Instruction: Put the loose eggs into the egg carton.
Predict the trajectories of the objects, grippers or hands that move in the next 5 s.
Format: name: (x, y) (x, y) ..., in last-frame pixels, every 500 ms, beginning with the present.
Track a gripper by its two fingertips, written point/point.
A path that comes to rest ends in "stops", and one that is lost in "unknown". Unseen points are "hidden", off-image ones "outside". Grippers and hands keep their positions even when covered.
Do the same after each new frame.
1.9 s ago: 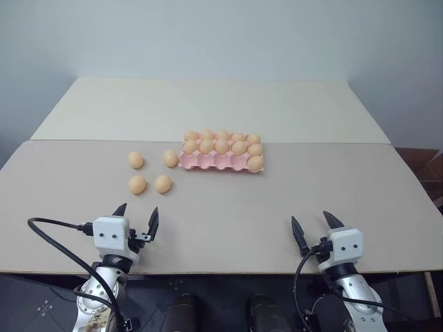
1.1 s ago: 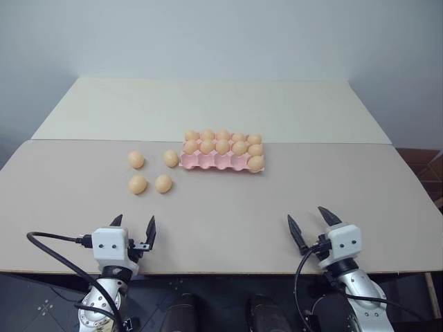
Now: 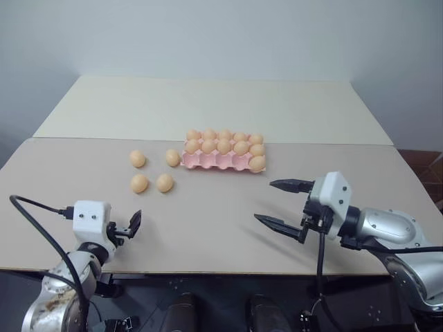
light brown egg: (139, 183) (139, 183) (137, 184) (128, 181) (156, 140) (223, 145) (241, 149) (244, 155) (241, 159) stops
left gripper: (108, 208)/(141, 210) (106, 191)/(137, 193) (119, 183)/(147, 187) (115, 180)/(137, 182) (144, 138)/(165, 140) (212, 139)/(230, 147) (231, 145)/(247, 154) (235, 150)/(253, 161) (228, 130)/(252, 142) (172, 177)/(202, 184) (151, 192)/(183, 195)
right gripper: (254, 215)/(269, 183) (233, 201)/(251, 172) (224, 199)/(242, 169) (221, 200)/(240, 169) (233, 190)/(254, 161) (244, 187)/(268, 162) (248, 182)/(274, 158) (249, 178)/(275, 155) (249, 178)/(276, 155) (248, 198)/(271, 168) (239, 203)/(259, 172)

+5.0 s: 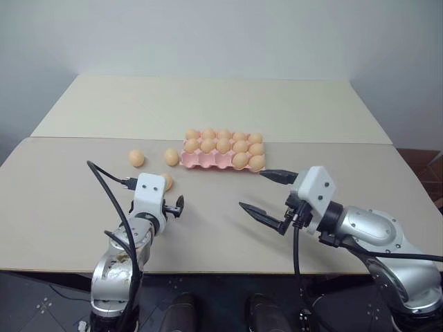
light brown egg: (164, 182) (164, 182) (165, 181) (164, 179) (189, 168) (215, 157) (225, 154) (225, 157) stops
left gripper: (151, 192)/(183, 195) (141, 187)/(172, 189) (149, 183)/(179, 184) (152, 177)/(171, 178) (179, 166)/(196, 169) (205, 154)/(222, 159) (216, 151)/(232, 157) (208, 149)/(232, 156) (164, 171)/(194, 175) (132, 185)/(165, 187) (113, 184)/(147, 184)
right gripper: (239, 203)/(259, 172) (230, 214)/(246, 179) (226, 215)/(240, 180) (228, 214)/(242, 179) (232, 205)/(249, 173) (236, 196)/(256, 166) (241, 190)/(262, 164) (240, 191)/(263, 165) (244, 192)/(269, 170) (246, 209)/(271, 190) (236, 202)/(262, 182)

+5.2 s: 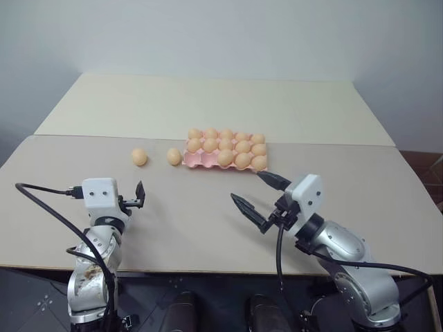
light brown egg: (139, 157) (139, 157) (137, 157) (136, 157) (137, 158) (138, 158) (164, 150) (206, 137) (208, 149) (208, 156) (208, 158)
left gripper: (107, 181)/(141, 181) (111, 172)/(144, 170) (114, 161)/(144, 160) (116, 156)/(145, 155) (123, 155)/(149, 153) (127, 156)/(150, 155) (154, 147)/(173, 148) (195, 130)/(213, 134) (199, 142)/(217, 146) (197, 149)/(217, 154) (183, 150)/(209, 155)
right gripper: (230, 194)/(256, 172) (226, 188)/(251, 168) (220, 183)/(246, 161) (215, 179)/(242, 157) (209, 193)/(230, 164) (211, 200)/(226, 166) (220, 193)/(238, 161) (236, 183)/(258, 156) (240, 178)/(264, 153) stops

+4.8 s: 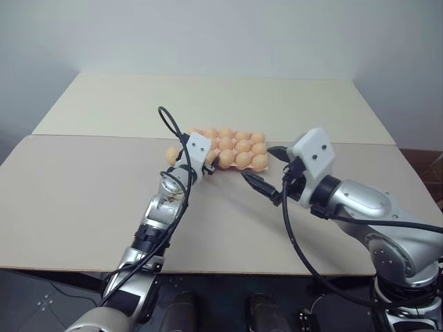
light brown egg: (173, 156) (172, 156) (172, 156) (172, 156) (172, 156) (172, 156) (175, 156) (181, 154) (188, 153) (191, 154) (191, 156)
left gripper: (196, 151)/(219, 157) (165, 148)/(194, 151) (135, 181)/(168, 184) (130, 185)/(162, 188) (145, 163)/(175, 164) (154, 156)/(182, 155) (160, 154)/(186, 153) (169, 152)/(191, 153) (177, 150)/(196, 152) (175, 150)/(195, 153) (162, 148)/(186, 150)
right gripper: (241, 173)/(267, 149) (243, 178)/(268, 157) (239, 200)/(261, 175) (235, 209)/(255, 180) (227, 196)/(248, 164) (225, 190)/(246, 157) (225, 189)/(247, 157) (227, 190)/(249, 159) (229, 191)/(251, 161) (229, 190)/(252, 161) (229, 187)/(253, 158)

